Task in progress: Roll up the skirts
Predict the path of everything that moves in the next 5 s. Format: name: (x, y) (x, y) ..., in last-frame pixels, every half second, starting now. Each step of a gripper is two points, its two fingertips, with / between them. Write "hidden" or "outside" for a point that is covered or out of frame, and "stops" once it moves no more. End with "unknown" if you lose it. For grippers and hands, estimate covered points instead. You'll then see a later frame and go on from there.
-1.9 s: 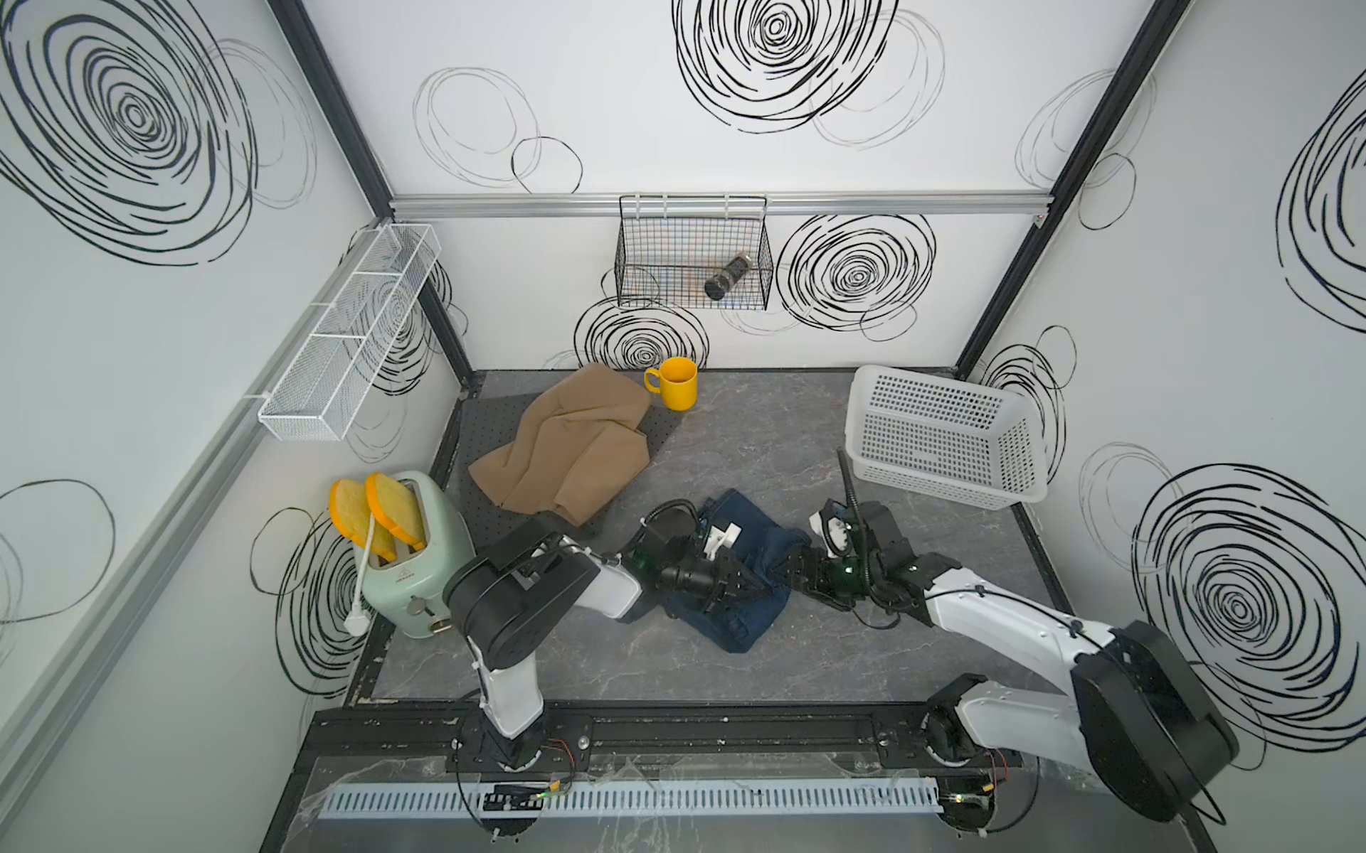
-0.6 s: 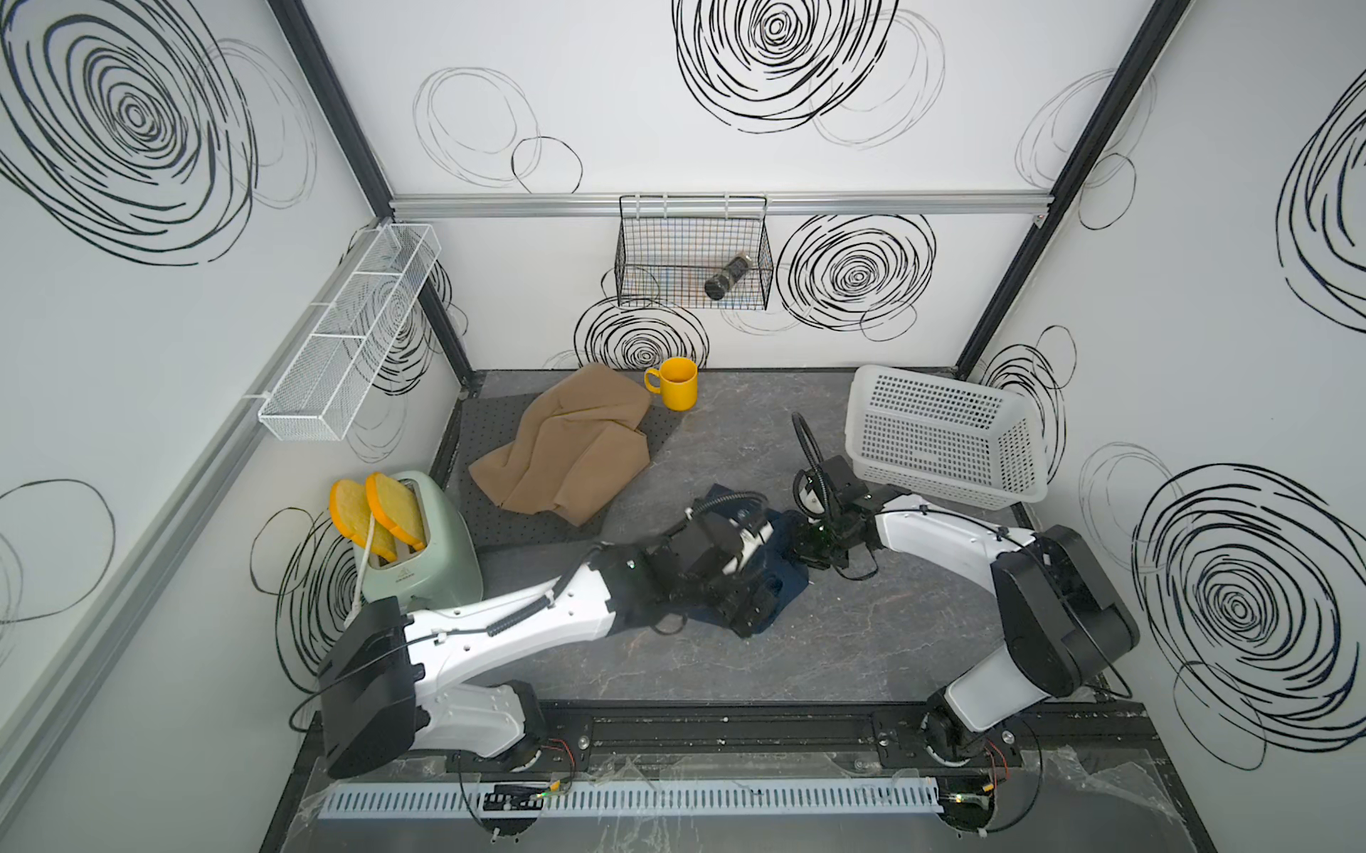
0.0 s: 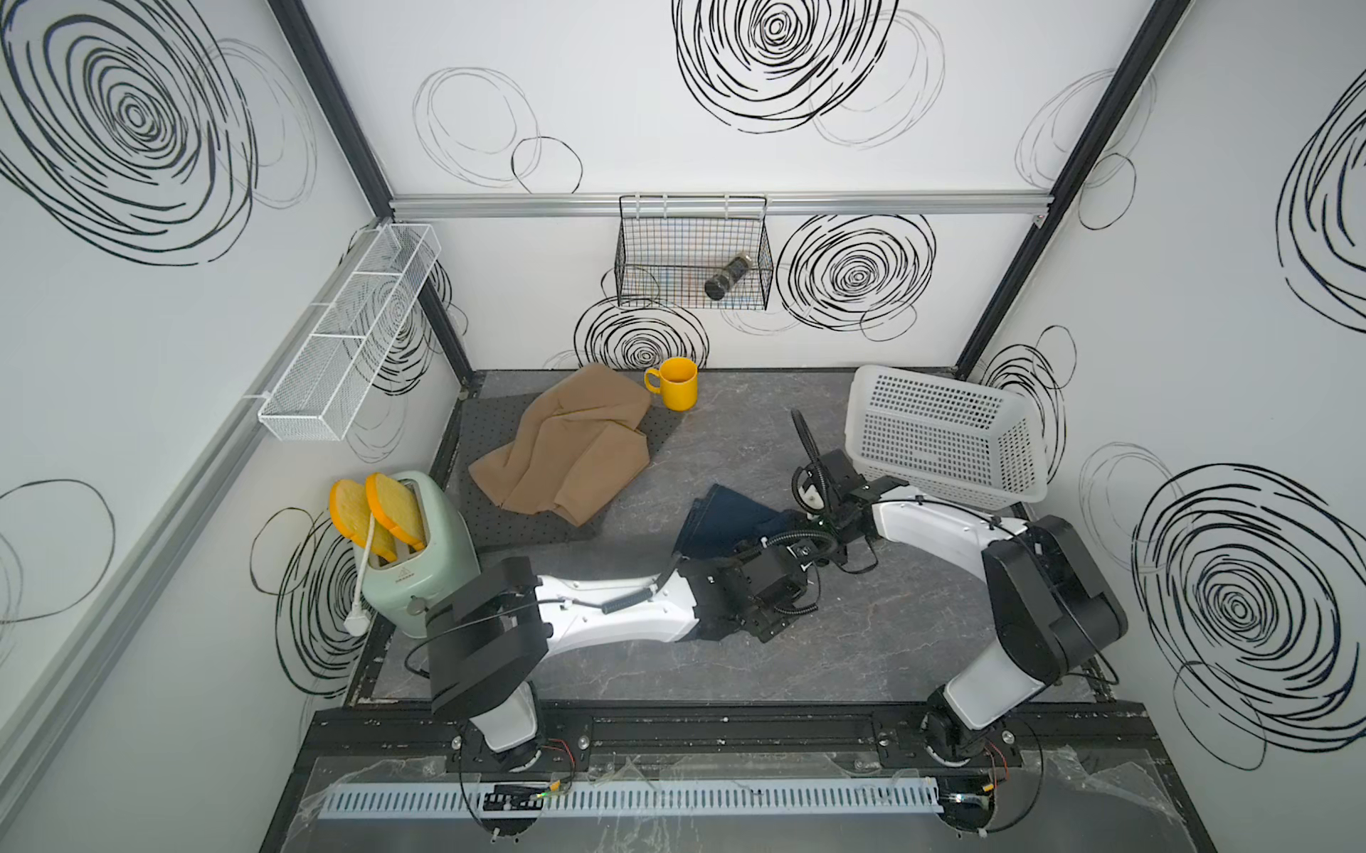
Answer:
navy blue skirt: (741, 554) (741, 554) (734, 554) (724, 554) (724, 554) (724, 554) (724, 554) (721, 554) (692, 565) (674, 567) (678, 560)
left gripper: (798, 603)/(768, 635) (794, 606)/(766, 635) (711, 576)/(709, 603) (681, 569)/(685, 599) (715, 576)/(715, 610) (728, 554)/(719, 586) (694, 560)/(695, 592) (685, 567)/(687, 597) (654, 587)/(657, 612) (638, 590)/(642, 611) (637, 566)/(641, 592)
right gripper: (794, 537)/(807, 561) (794, 535)/(807, 559) (785, 518)/(798, 552) (743, 501)/(743, 529) (738, 512)/(741, 537) (738, 512)/(743, 537) (751, 506)/(753, 531) (773, 552)/(766, 578) (723, 545)/(721, 563) (694, 546)/(696, 564) (704, 543)/(708, 562)

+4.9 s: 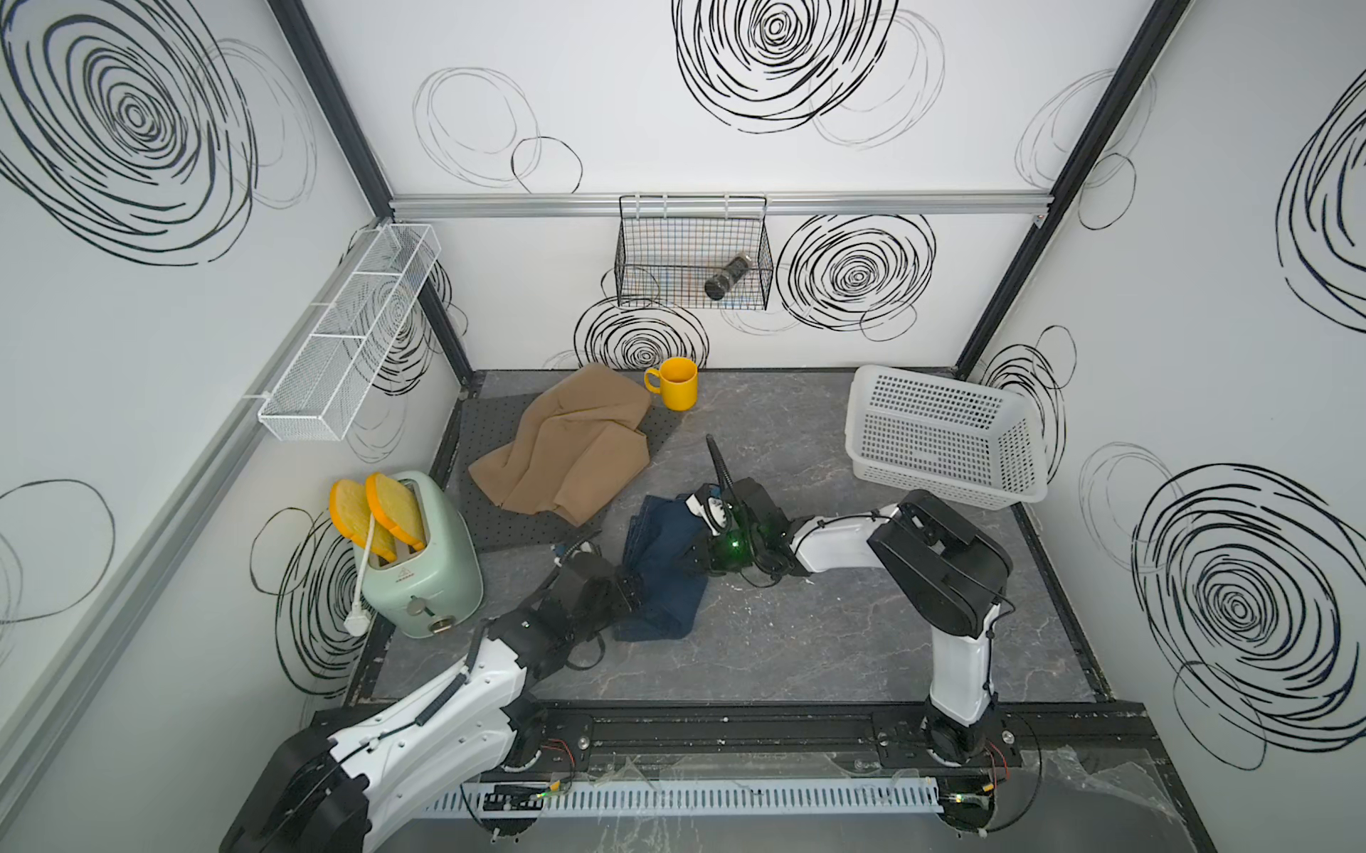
navy blue skirt: (664, 565) (734, 542) (877, 365) (880, 395) (883, 425) (888, 447) (895, 465) (867, 467) (866, 469) (862, 470) (854, 471)
white plastic basket: (943, 435) (943, 435) (943, 435) (936, 437) (929, 439) (924, 445) (919, 456) (892, 456) (892, 456) (889, 457) (881, 458)
left gripper: (632, 580)/(636, 603) (660, 510)/(660, 546) (675, 527)/(670, 567) (682, 533)/(676, 574) stops
right gripper: (691, 546)/(696, 565) (753, 529)/(758, 550) (892, 369)/(892, 386) (898, 392)/(900, 408) (905, 415)/(908, 430) (910, 437)/(915, 452) (914, 459)/(921, 472) (886, 463)/(892, 480) (895, 451)/(909, 488) (887, 445)/(905, 479) (857, 447)/(871, 472)

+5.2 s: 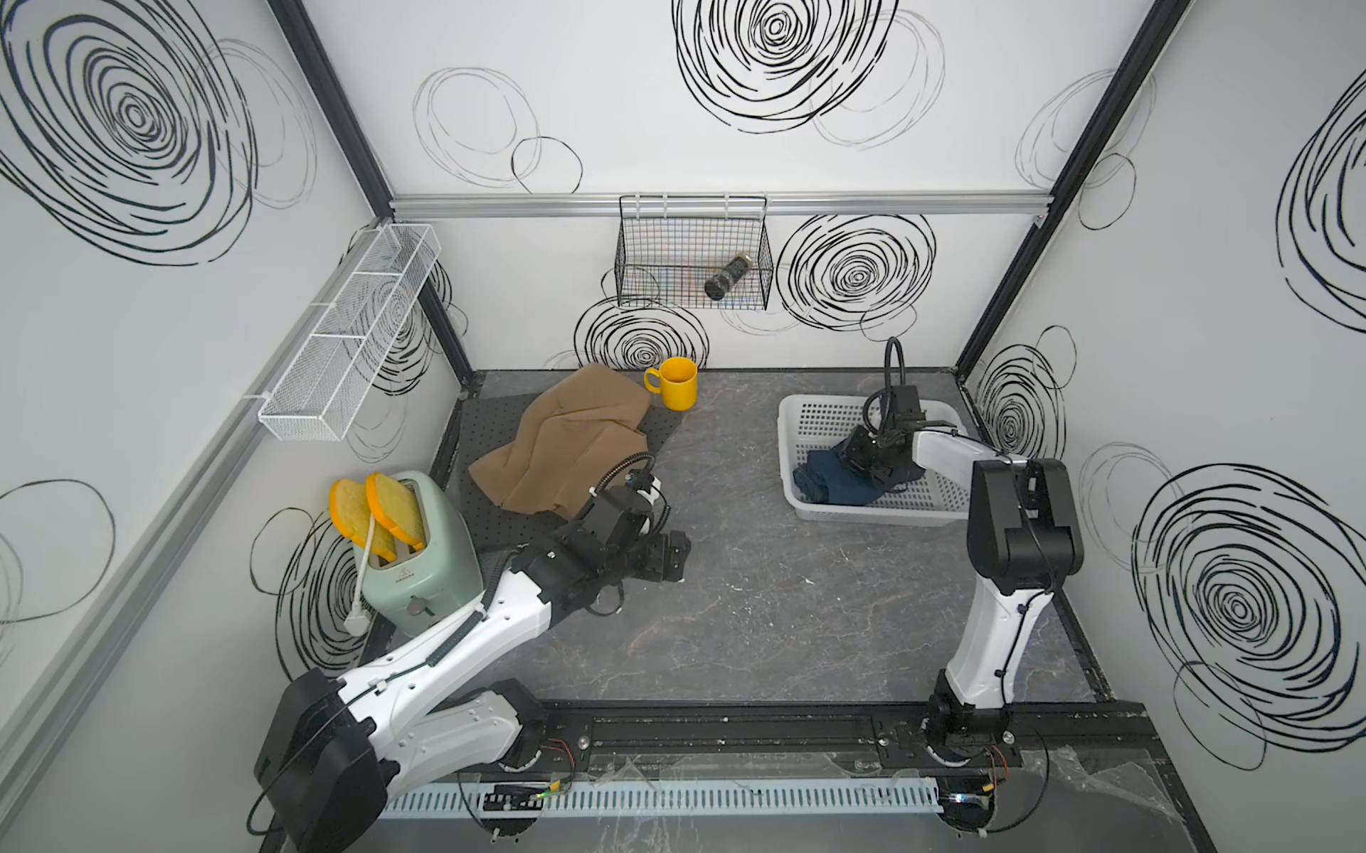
navy blue skirt: (852, 471) (896, 484) (896, 483) (901, 481) (895, 475) (887, 451) (893, 408) (903, 406) stops
brown skirt: (566, 446) (566, 446) (566, 446) (566, 446) (568, 443) (574, 437) (588, 437) (625, 476) (648, 504) (645, 503) (660, 474)
white plastic basket: (877, 458) (903, 465) (903, 464) (903, 463) (902, 458) (901, 436) (903, 395) stops
left gripper: (687, 537)/(681, 580) (683, 533)/(675, 576) (642, 500)/(634, 541) (611, 464)/(593, 501) (606, 460)/(587, 490) (591, 465)/(580, 485) (627, 470)/(622, 487) (666, 474)/(670, 502) (616, 509)/(619, 540) (577, 556)/(576, 573) (582, 483)/(582, 495)
right gripper: (845, 448)/(858, 469) (881, 439)/(903, 469) (861, 456)/(875, 485) (865, 503)/(873, 529) (862, 519)/(871, 545) (888, 491)/(894, 512) (903, 438)/(908, 457) (854, 479)/(847, 501) (776, 529)/(761, 556) (744, 542)/(737, 562) (751, 507)/(751, 519)

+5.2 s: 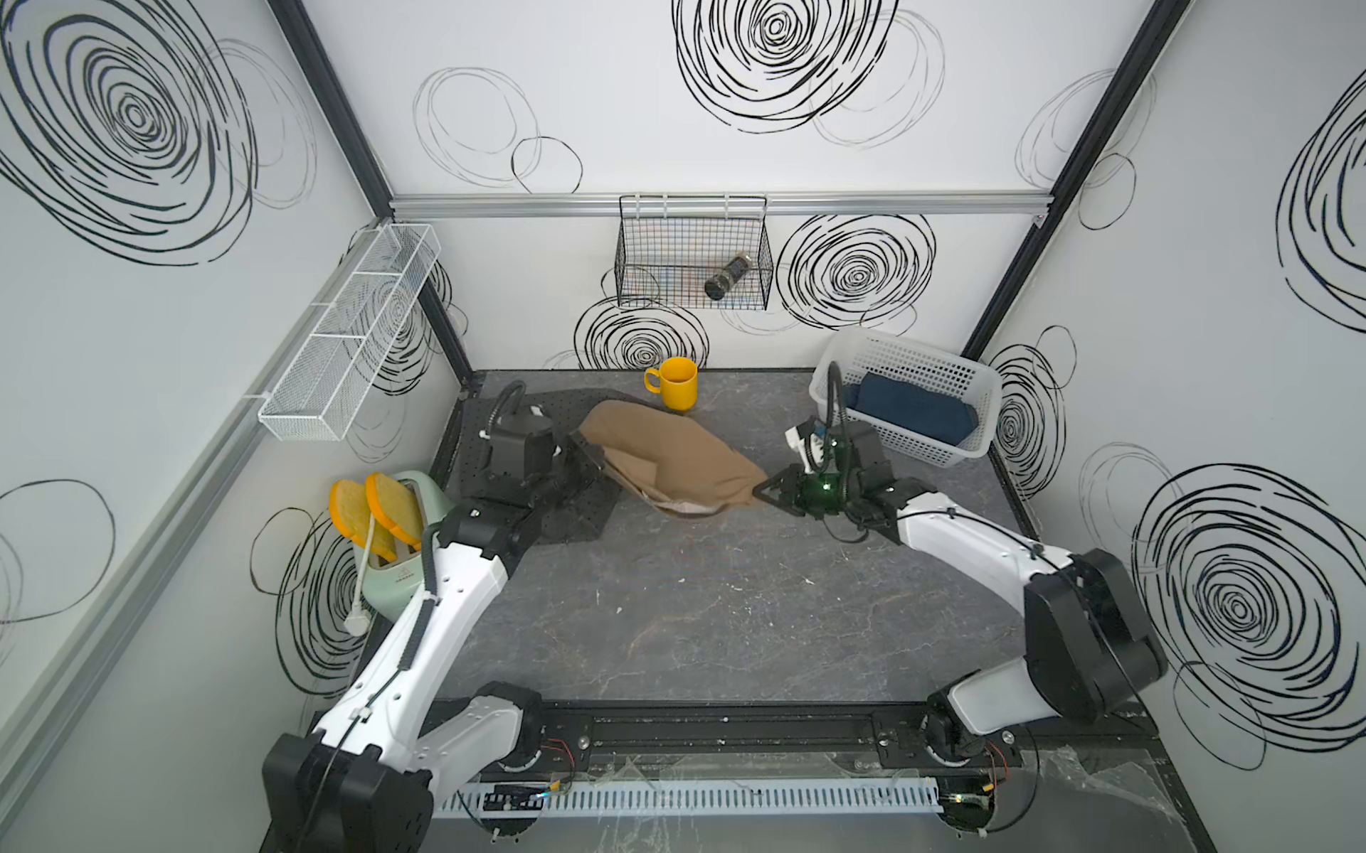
brown skirt: (668, 458) (729, 436) (763, 411) (764, 506) (764, 531) (764, 531) (763, 528) (730, 523) (720, 534) (759, 525) (770, 550)
left gripper: (587, 441)/(587, 452) (644, 364)/(646, 375) (672, 329)/(672, 343) (656, 499)/(660, 536) (665, 551)/(671, 589) (677, 562)/(681, 588) (681, 542)/(684, 567) (654, 527)/(657, 549) (659, 527)/(657, 544) (825, 638)/(813, 649) (793, 576)/(778, 593)
right gripper: (758, 484)/(760, 495) (822, 396)/(824, 408) (867, 372)/(869, 386) (861, 540)/(846, 553) (875, 545)/(864, 565) (832, 535)/(823, 554) (810, 530)/(802, 549) (761, 525)/(752, 544) (781, 509)/(769, 526) (839, 523)/(830, 541) (841, 523)/(839, 542)

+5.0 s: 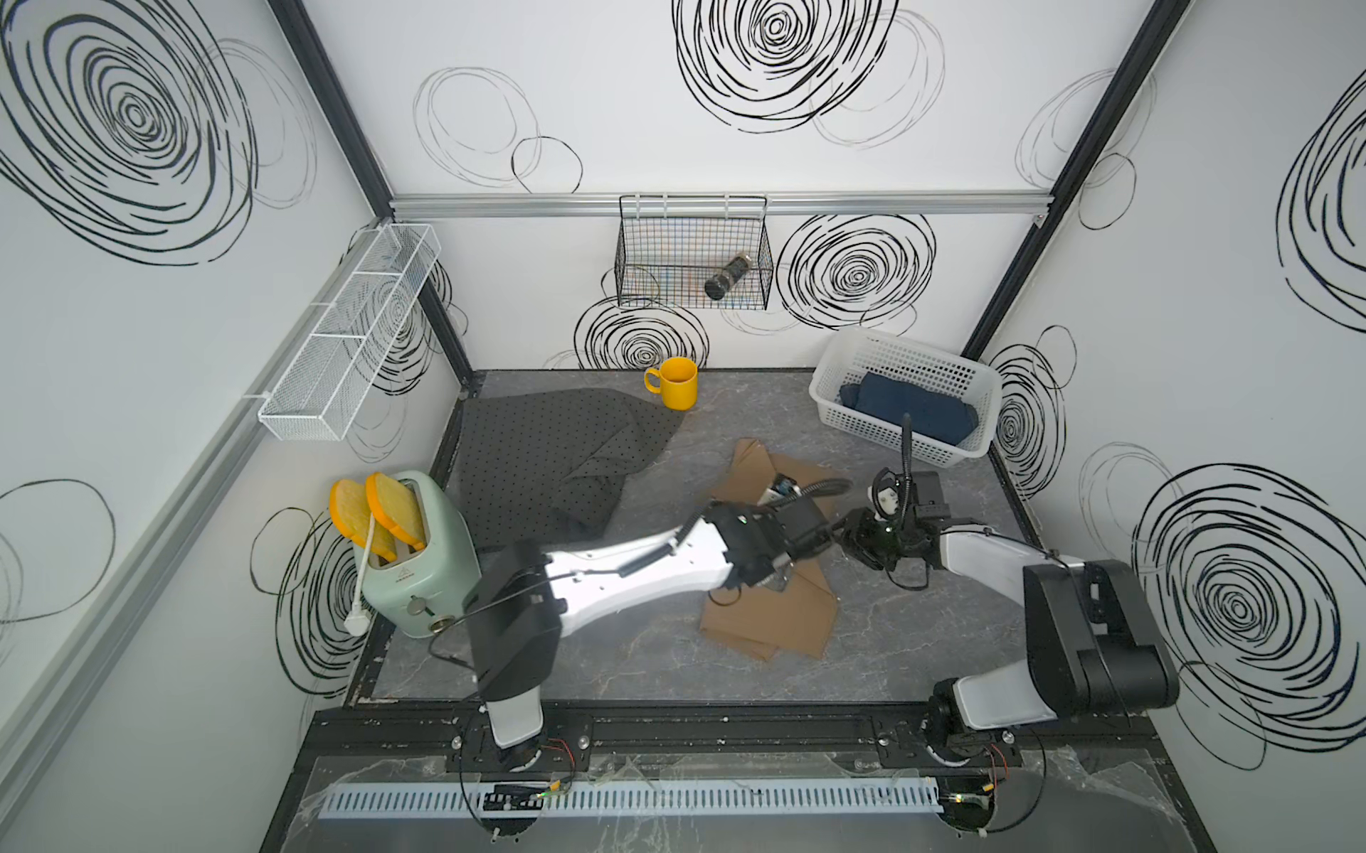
brown skirt: (771, 552) (768, 548) (766, 544) (760, 544) (747, 545) (728, 535) (713, 531) (713, 531) (721, 527) (728, 523) (736, 525)
left gripper: (790, 572)/(775, 589) (759, 571)/(748, 593) (727, 570)/(721, 597) (692, 561)/(689, 592) (647, 554)/(646, 588) (615, 569)/(617, 603) (619, 537)/(621, 565) (602, 535)/(600, 550) (648, 576)/(642, 591) (693, 616)/(684, 632) (731, 645)/(715, 659)
right gripper: (841, 522)/(839, 542) (827, 551)/(821, 571) (813, 580)/(803, 601) (769, 566)/(759, 585) (680, 530)/(676, 547) (636, 527)/(630, 552) (756, 516)/(747, 535) (749, 514)/(741, 533) (762, 528)/(753, 548) (775, 543)/(765, 562) (784, 554)/(774, 574)

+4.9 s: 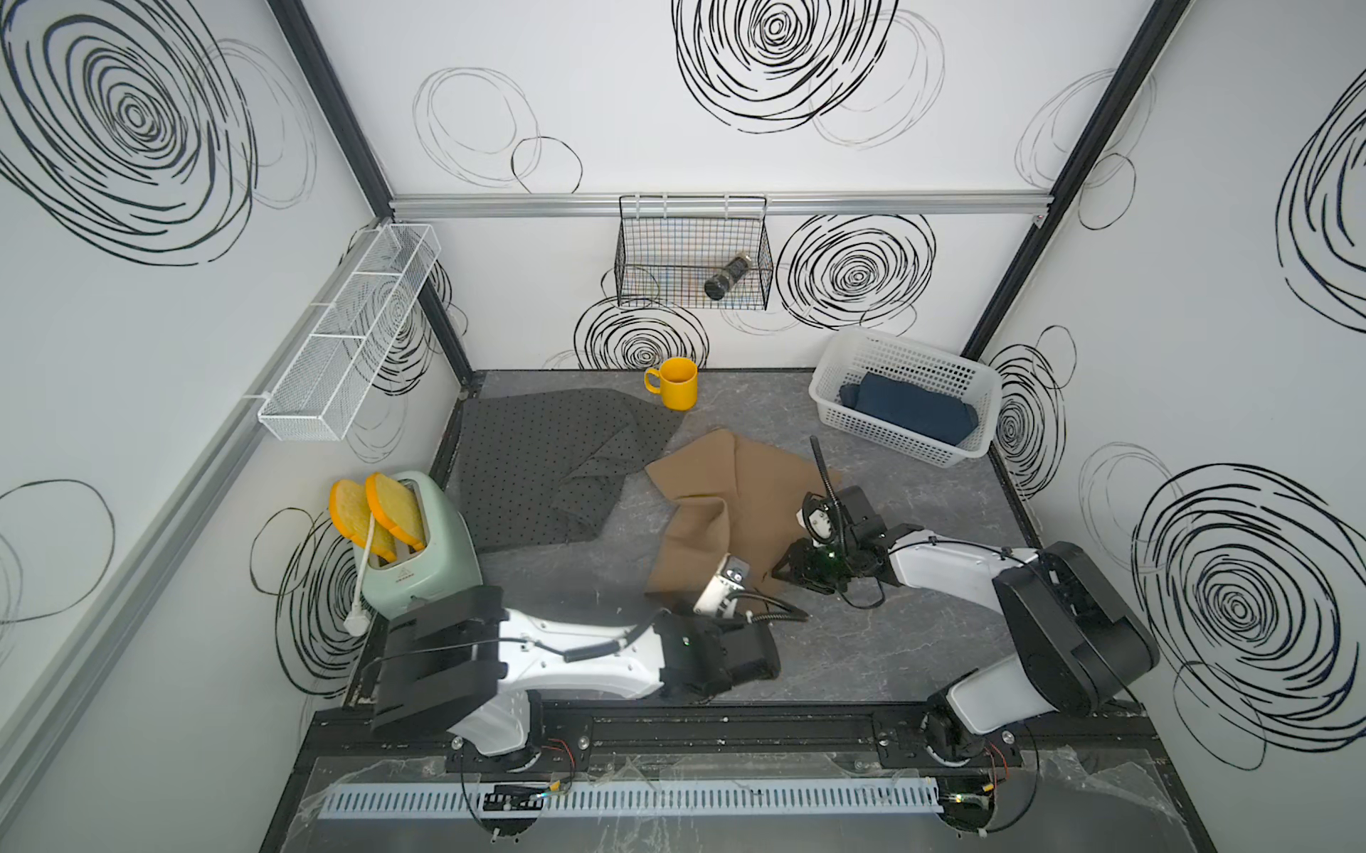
brown skirt: (734, 520) (741, 540) stops
left gripper: (730, 648)/(717, 665) (756, 657)/(728, 670) (774, 628)/(752, 644) (708, 541)/(702, 562) (625, 511)/(622, 537) (604, 544)/(598, 569) (653, 569)/(657, 599) (688, 580)/(687, 611) (723, 591)/(716, 622) (719, 575)/(712, 609) (690, 541)/(684, 579)
right gripper: (785, 554)/(775, 574) (783, 552)/(773, 572) (794, 539)/(780, 562) (753, 500)/(753, 527) (677, 496)/(690, 523) (645, 501)/(657, 527) (709, 473)/(713, 497) (764, 470)/(763, 492) (819, 466)/(813, 488) (815, 500)/(816, 524) (773, 558)/(787, 587)

